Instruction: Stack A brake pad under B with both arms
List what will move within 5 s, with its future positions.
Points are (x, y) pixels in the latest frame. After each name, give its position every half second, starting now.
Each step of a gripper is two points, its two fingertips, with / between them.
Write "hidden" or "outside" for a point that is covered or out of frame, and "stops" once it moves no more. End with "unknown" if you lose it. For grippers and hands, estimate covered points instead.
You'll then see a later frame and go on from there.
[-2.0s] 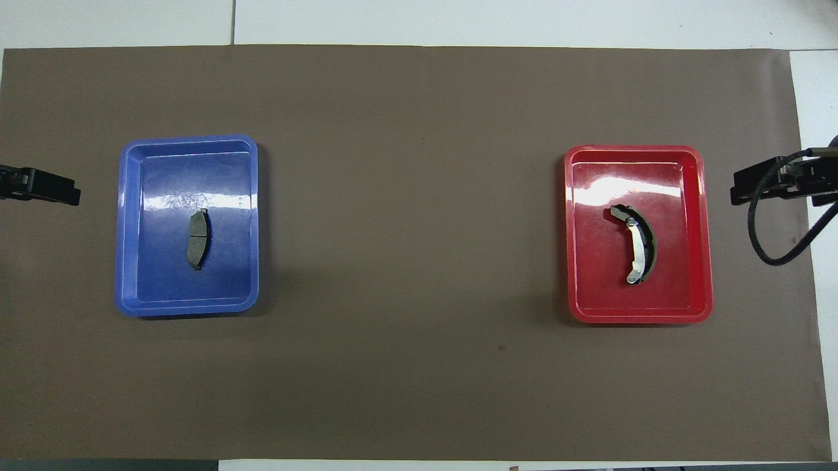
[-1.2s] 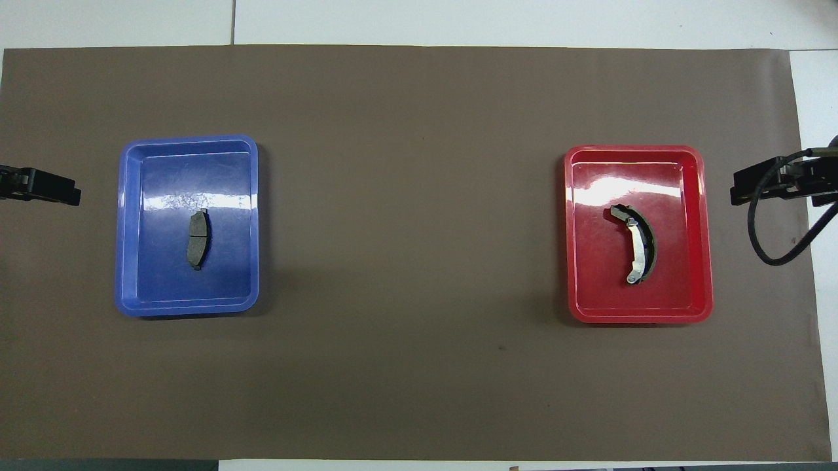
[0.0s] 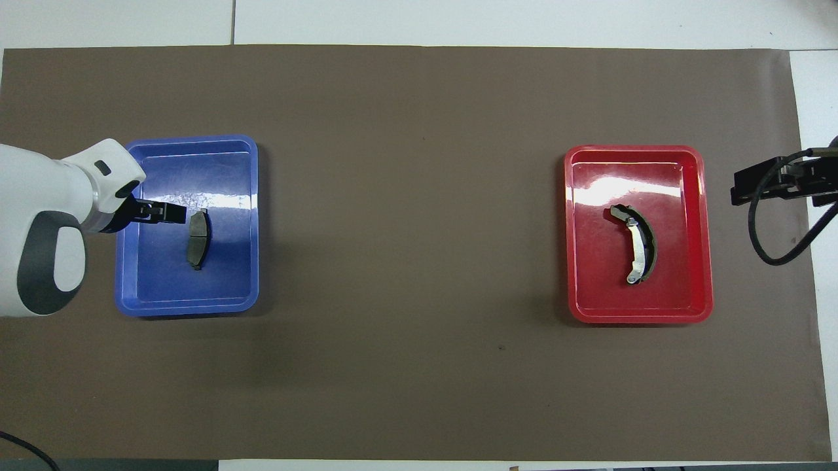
flat grey brake pad: (198, 239) (198, 239) (195, 239) (250, 222) (354, 244) hidden hidden (381, 251) stops
curved brake shoe: (636, 243) (636, 243) (636, 243) (636, 243) (636, 243) (636, 243) (636, 243) (636, 243) (601, 216) (509, 225) hidden
robot's left gripper: (171, 211)/(119, 208) (203, 229)/(163, 228) (197, 230)/(177, 230) (252, 210)/(232, 212) (363, 233)/(343, 236) (388, 242)/(369, 243) (403, 234)/(361, 238) (349, 213)/(298, 216) (238, 194)/(182, 193) (117, 190)/(55, 186) (58, 197)/outside
robot's right gripper: (816, 196)/(739, 195) (817, 196)/(740, 195) (816, 197)/(739, 196) (776, 201)/(708, 200) (692, 221)/(640, 223) (667, 231)/(621, 237) (664, 239)/(623, 245) (651, 240)/(630, 243) (618, 214)/(596, 217) (495, 231)/(472, 234) (426, 238)/(404, 239)

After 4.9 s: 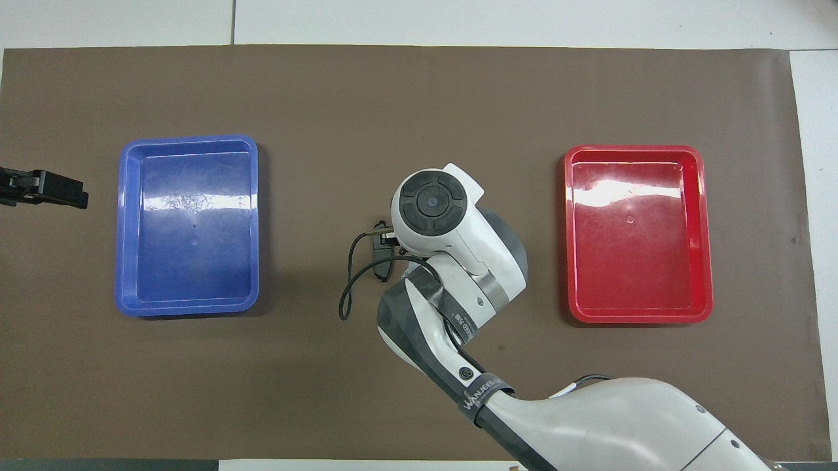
robot's left gripper: (67, 194)/outside (46, 203)/outside stops
robot's right gripper: (433, 237)/(411, 239) (409, 243)/(387, 242) (404, 245)/(383, 245) (403, 246)/(382, 246) (403, 248)/(382, 248) (402, 247)/(381, 248) (402, 247)/(381, 248) (402, 249)/(378, 249) (417, 245)/(370, 245) (530, 178)/(474, 172) (667, 169)/(602, 164)

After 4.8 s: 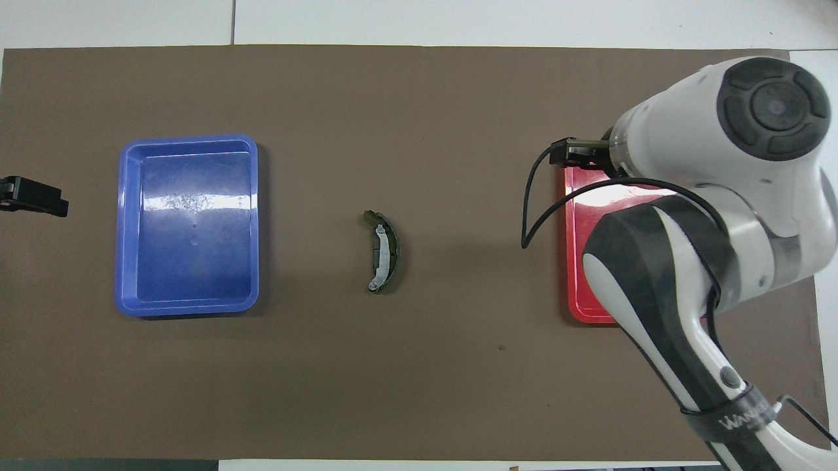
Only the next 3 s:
robot's right gripper: (630, 166)/(567, 159) (740, 191)/(667, 181) (818, 206)/(741, 194) (828, 206)/(753, 195) (817, 212)/(741, 202) (812, 210)/(736, 202) (810, 208)/(735, 202)

